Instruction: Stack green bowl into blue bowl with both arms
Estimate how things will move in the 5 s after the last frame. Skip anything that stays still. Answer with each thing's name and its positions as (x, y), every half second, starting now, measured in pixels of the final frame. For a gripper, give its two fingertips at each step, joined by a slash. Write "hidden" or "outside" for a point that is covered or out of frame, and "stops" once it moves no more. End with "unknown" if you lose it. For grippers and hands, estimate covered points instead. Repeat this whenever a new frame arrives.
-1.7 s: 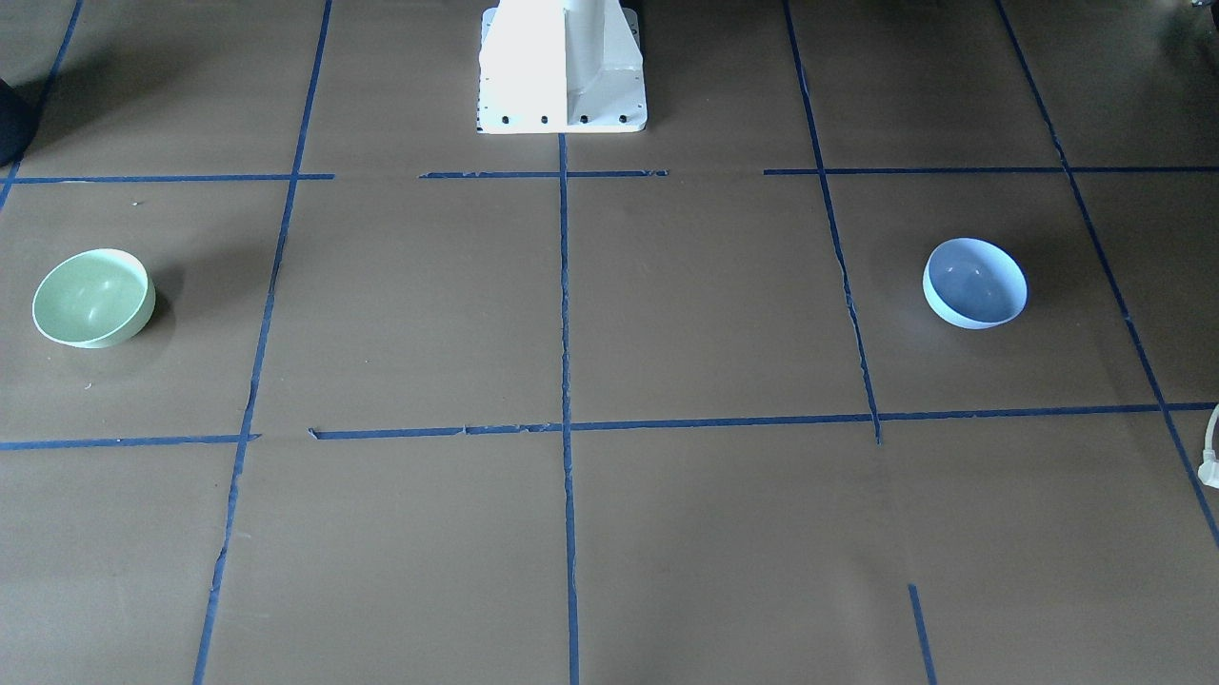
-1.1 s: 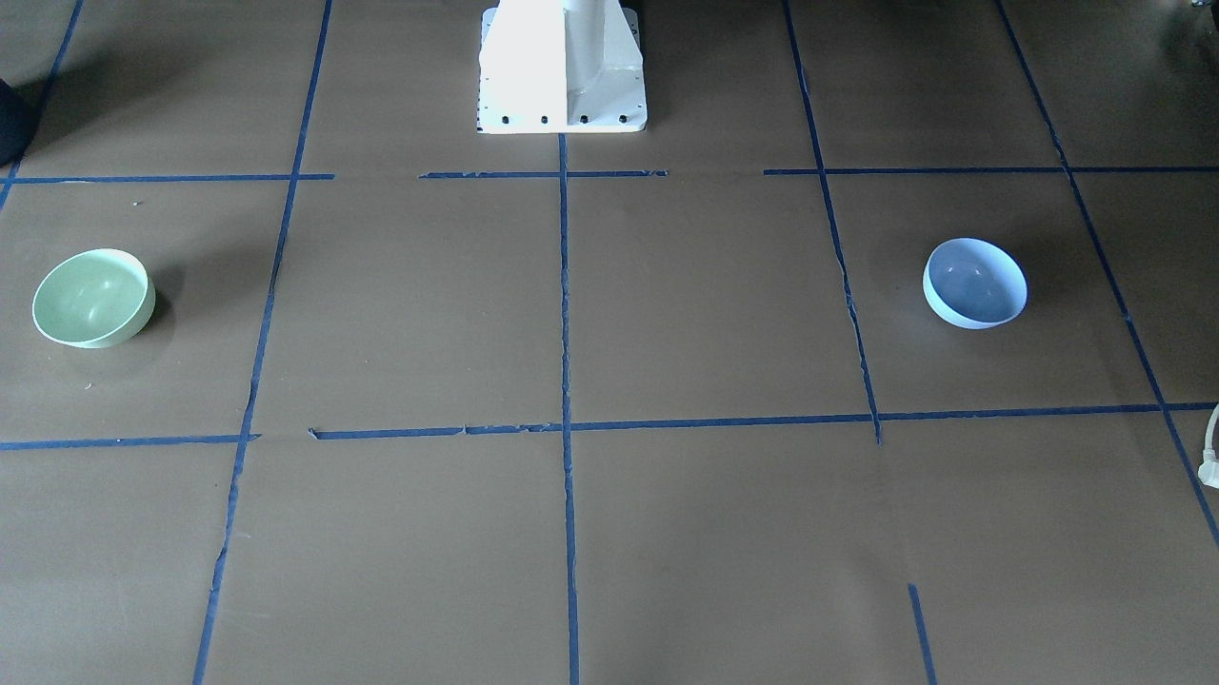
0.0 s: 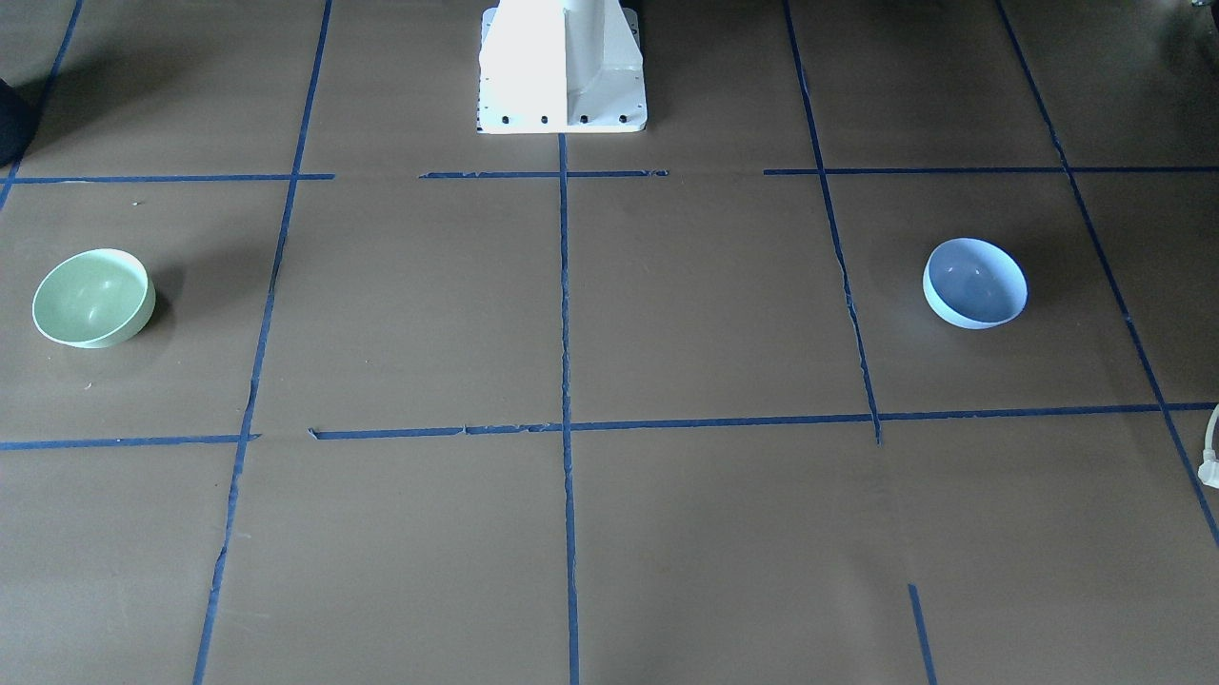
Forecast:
blue bowl: (975, 284) (975, 284) (975, 284) (975, 284) (966, 279) (913, 271) (778, 277) (633, 288) (585, 289) (571, 287) (564, 286)
robot's left gripper: outside (1187, 249)/(1130, 250) (1052, 259)/(1001, 264) (1023, 270)/(975, 277) (999, 278)/(985, 281) (962, 264)/(959, 264) (817, 265)/(814, 265) (660, 276)/(657, 276) (615, 281)/(612, 282) (607, 276)/(602, 277) (624, 272)/(589, 279)

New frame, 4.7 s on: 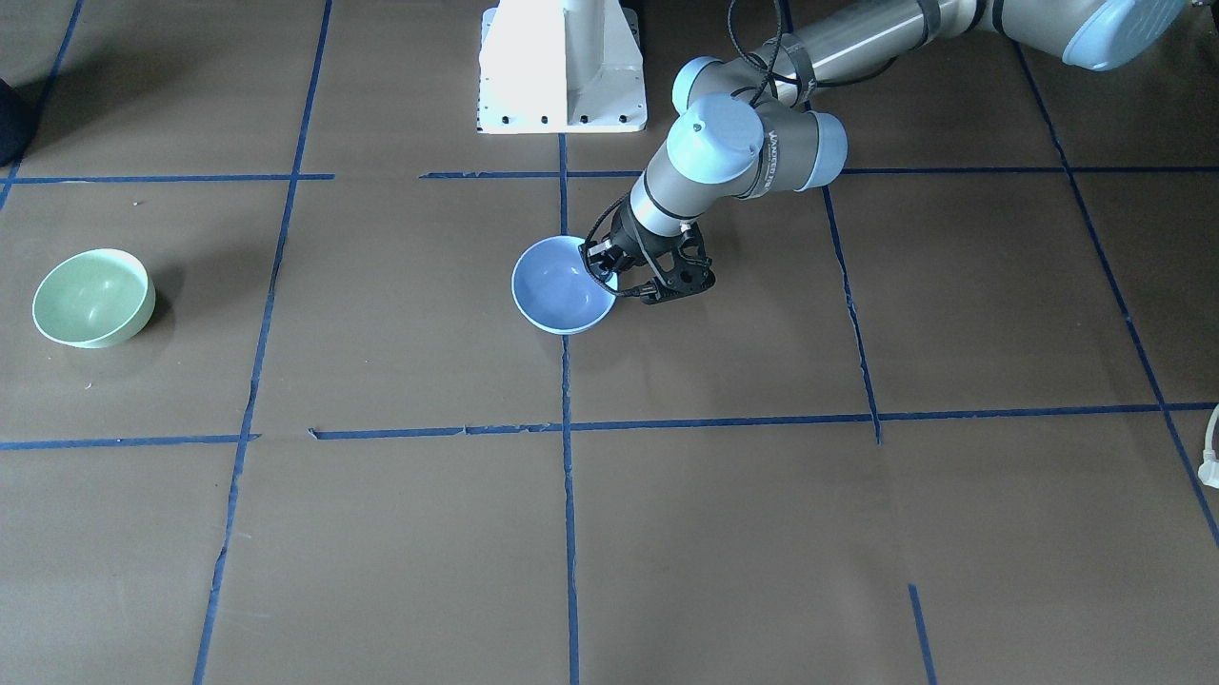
green bowl: (93, 299) (93, 299) (93, 299) (93, 299) (93, 299) (93, 299) (106, 293) (125, 286) (195, 286) (330, 283) (479, 254)
robot's left gripper: (608, 275)/(600, 276) (645, 269)/(592, 281) (721, 246)/(658, 255) (825, 249)/(762, 263) (863, 255)/(802, 271) (862, 254)/(802, 270) (862, 254)/(802, 269) (862, 254)/(802, 269) (872, 252)/(812, 268) (911, 258)/(848, 272) (972, 262)/(907, 273)
robot's right gripper: outside outside outside outside (51, 276)/outside (79, 281)/(18, 284) (84, 288)/(52, 291) (84, 290)/(82, 291) (149, 299)/(147, 299) (313, 302)/(311, 303) (487, 260)/(485, 261)

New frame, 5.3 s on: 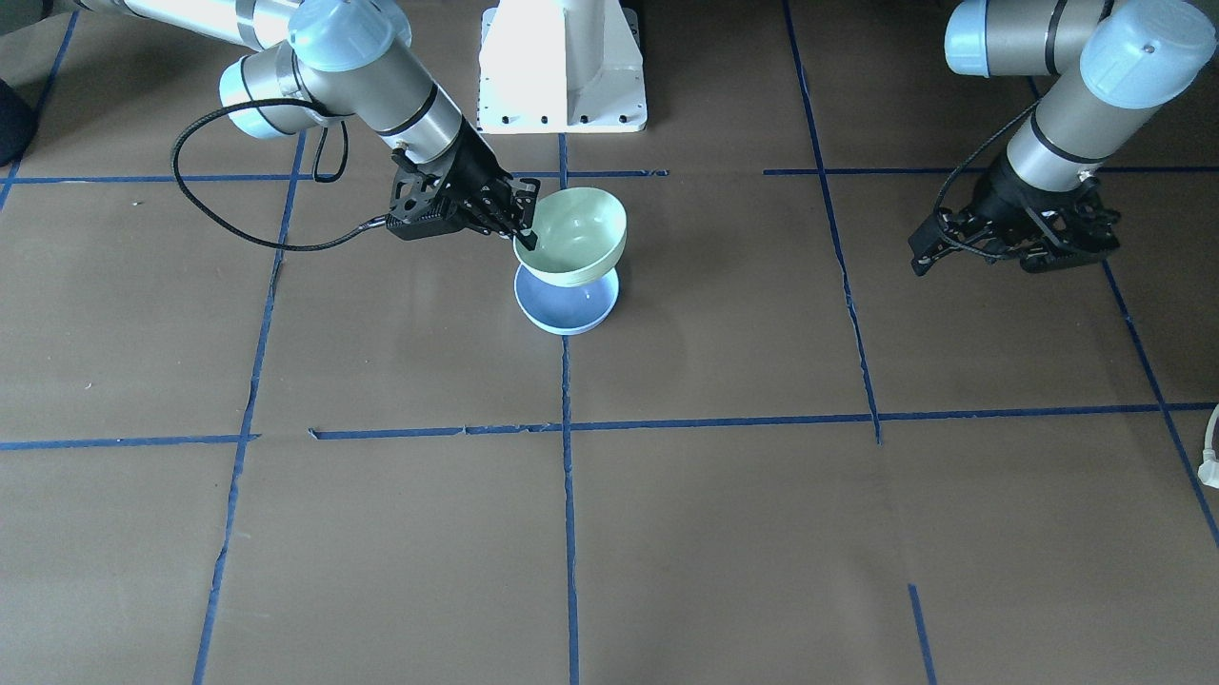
green bowl: (570, 236) (569, 244) (568, 251) (569, 274) stops
robot's left gripper: (981, 259)/(917, 270) (984, 259)/(920, 270) (984, 259)/(920, 270) (984, 259)/(920, 270) (985, 259)/(920, 270) (1023, 258)/(957, 267) (1168, 252)/(1100, 253) outside outside outside outside
robot's right gripper: (530, 244)/(527, 245) (534, 248)/(532, 248) (532, 258)/(529, 259) (539, 261)/(518, 263) (538, 267)/(482, 271) (449, 281)/(376, 285) (248, 287)/(161, 302) outside outside outside outside

